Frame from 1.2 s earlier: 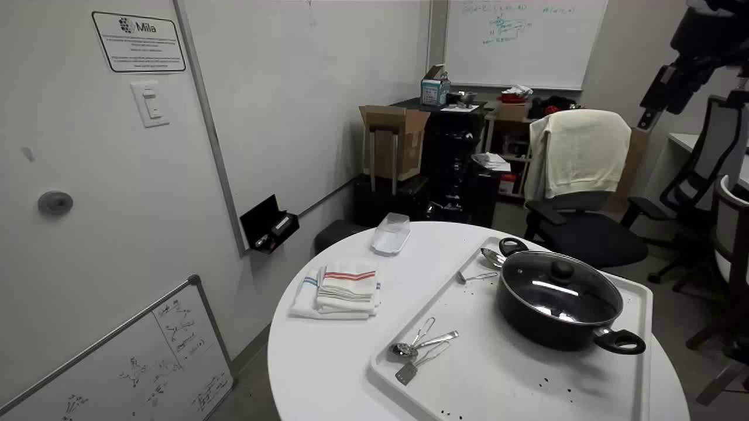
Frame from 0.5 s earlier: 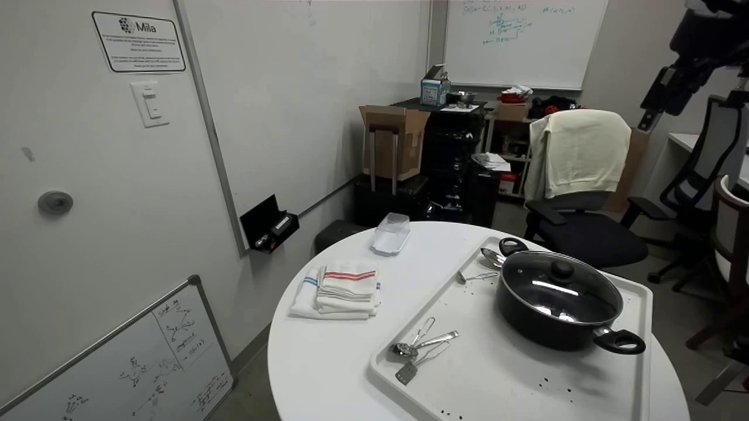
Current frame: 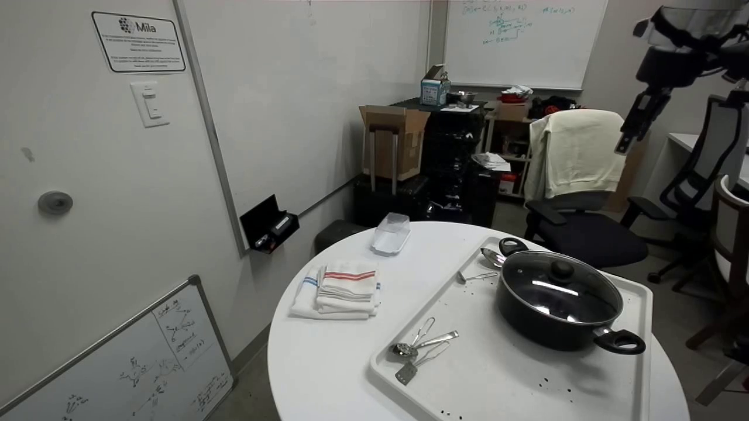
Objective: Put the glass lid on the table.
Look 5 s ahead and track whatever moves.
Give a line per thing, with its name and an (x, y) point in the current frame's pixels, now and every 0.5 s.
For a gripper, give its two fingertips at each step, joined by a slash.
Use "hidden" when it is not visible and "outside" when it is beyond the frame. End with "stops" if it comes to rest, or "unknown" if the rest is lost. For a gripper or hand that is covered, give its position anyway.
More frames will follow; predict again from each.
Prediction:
glass pot lid with black knob: (561, 285) (561, 285) (561, 285) (561, 285) (561, 285) (561, 285) (561, 283) (561, 277) (561, 271) (553, 297) (543, 341)
gripper: (634, 140)/(620, 154) (599, 179)/(597, 193) (585, 216)/(587, 233) (575, 241)/(581, 263) (565, 255)/(571, 278) (559, 262)/(562, 277) (559, 263)/(562, 276) (559, 252)/(562, 265) (557, 249)/(562, 263) (545, 272)/(557, 289) (532, 312)/(549, 334)

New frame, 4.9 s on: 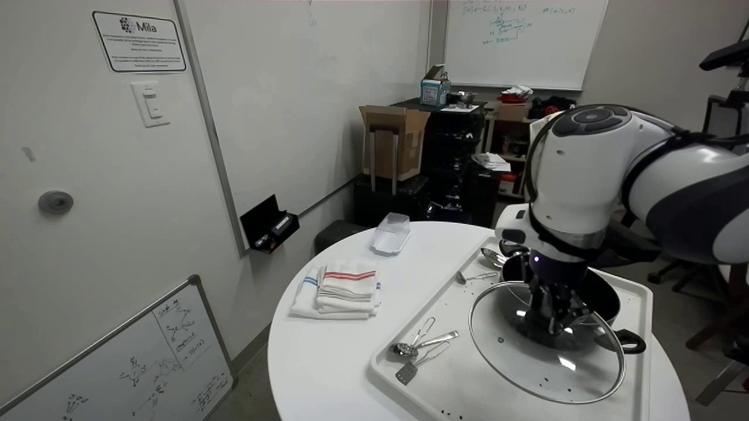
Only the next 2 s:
glass pot lid with black knob: (545, 337) (531, 365) (524, 381) (519, 391) (517, 393)
gripper: (534, 307)/(550, 328) (519, 338)/(537, 361) (511, 356)/(529, 379) (510, 370)/(526, 392) (506, 362)/(533, 396)

